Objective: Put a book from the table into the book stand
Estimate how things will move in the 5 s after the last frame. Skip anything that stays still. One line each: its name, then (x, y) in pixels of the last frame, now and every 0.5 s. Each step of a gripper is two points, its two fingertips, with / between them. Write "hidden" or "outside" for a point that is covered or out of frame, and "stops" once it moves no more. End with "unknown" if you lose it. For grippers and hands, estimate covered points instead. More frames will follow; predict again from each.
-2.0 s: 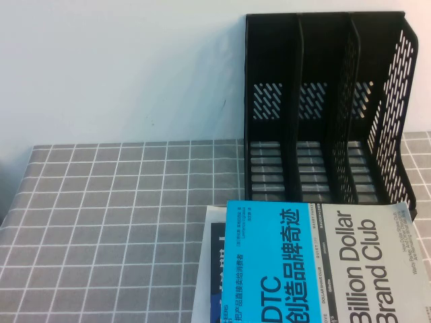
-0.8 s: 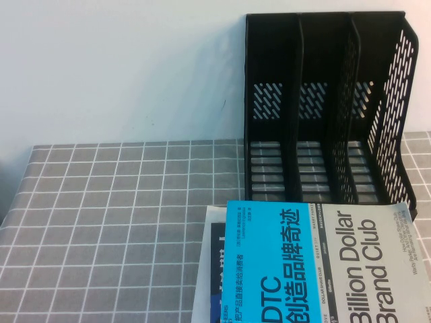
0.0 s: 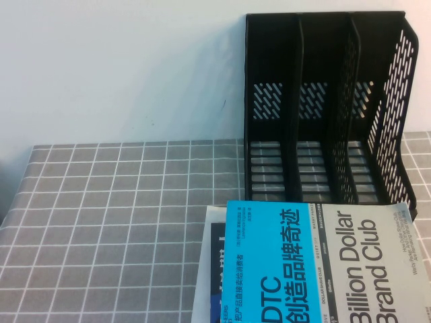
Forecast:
blue and grey paperback book: (322, 273) (322, 273) (322, 273) (313, 273) (275, 273) (264, 274) (254, 275) (254, 275) (254, 275) (240, 244) (217, 93)
robot's left gripper: outside outside (12, 254)/(12, 254) (120, 220)/(120, 220) (136, 216)/(141, 213) (151, 222)/(164, 198) (142, 232)/(157, 212) (174, 252)/(188, 230) (187, 247)/(195, 236) (179, 202)/(183, 195) (150, 10)/outside
robot's right gripper: outside outside outside (420, 241)/(420, 241) (364, 249)/(364, 249) (356, 249)/(356, 249) (357, 248)/(357, 248) (357, 247)/(357, 247) (355, 250)/(355, 250) (403, 207)/(403, 207) outside

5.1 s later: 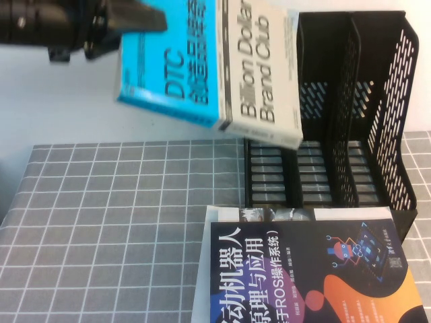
blue and grey paperback book: (213, 63) (246, 77) (261, 86) (276, 95) (285, 100) (291, 104) (296, 112) (300, 123) (305, 135) (305, 135) (309, 133)
robot's left gripper: outside outside (245, 17)/(260, 11) outside (265, 11)/(278, 4) (270, 28)/(285, 23) (278, 30)/(293, 23) (280, 29)/(311, 14) outside outside outside
robot's right gripper: outside outside outside outside outside outside outside outside (423, 214)/(423, 214) (293, 210)/(293, 210) (270, 189)/(270, 189)

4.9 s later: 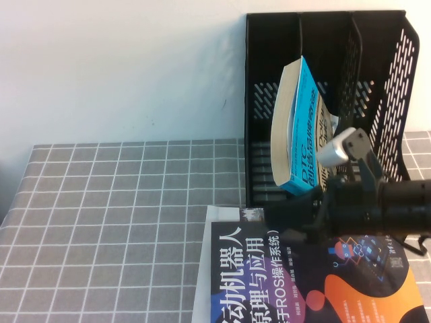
blue and grey paperback book: (305, 135) (325, 126) (334, 123) stops
robot's left gripper: outside outside outside (59, 86)/(59, 86) (30, 211)/(31, 211) (30, 213)/(30, 213) (30, 214)/(30, 214) (19, 229)/(19, 229) outside outside outside
robot's right gripper: (269, 200)/(269, 200) (299, 147)/(299, 147) (294, 104)/(294, 104) (423, 270)/(423, 270) outside outside outside stops

